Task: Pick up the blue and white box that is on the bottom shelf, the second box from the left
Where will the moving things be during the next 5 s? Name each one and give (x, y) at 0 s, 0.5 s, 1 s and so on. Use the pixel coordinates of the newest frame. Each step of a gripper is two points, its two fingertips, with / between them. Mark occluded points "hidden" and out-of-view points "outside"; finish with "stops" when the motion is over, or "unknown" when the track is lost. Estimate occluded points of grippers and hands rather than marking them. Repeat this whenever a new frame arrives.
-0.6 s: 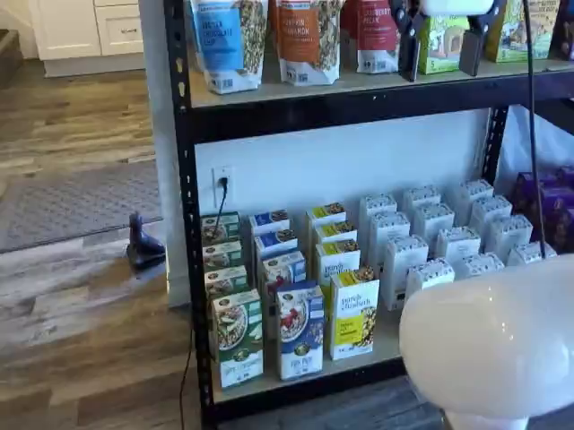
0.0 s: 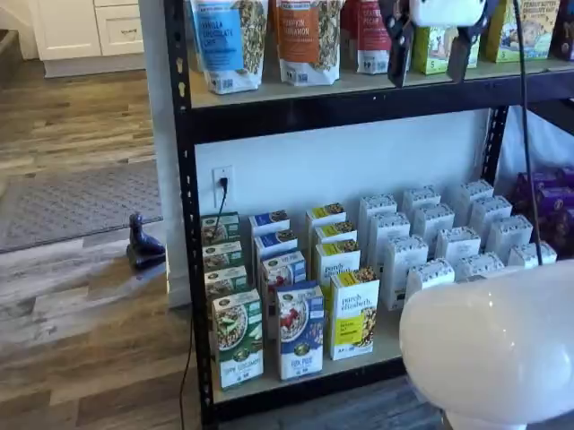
robot gripper: (397, 86)/(455, 81) (382, 116)/(437, 109) (366, 148)/(420, 139) (351, 183)/(402, 173) (335, 216)/(385, 206) (319, 255)/(368, 246) (316, 285)/(361, 275) (311, 294)/(355, 285) (307, 304)/(348, 295) (298, 309)/(338, 300) (293, 311)/(332, 302)

